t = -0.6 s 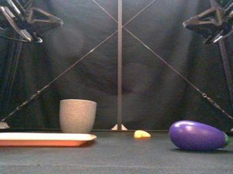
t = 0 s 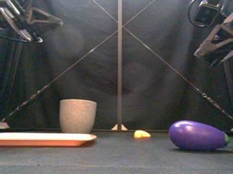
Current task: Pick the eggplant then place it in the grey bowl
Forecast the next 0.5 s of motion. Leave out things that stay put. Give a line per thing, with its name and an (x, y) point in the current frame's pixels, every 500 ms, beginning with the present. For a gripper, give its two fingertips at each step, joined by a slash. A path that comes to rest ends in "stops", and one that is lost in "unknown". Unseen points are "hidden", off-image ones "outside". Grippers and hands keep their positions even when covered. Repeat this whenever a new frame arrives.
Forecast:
right gripper: (198, 54)/(195, 55) (192, 102)/(184, 102)

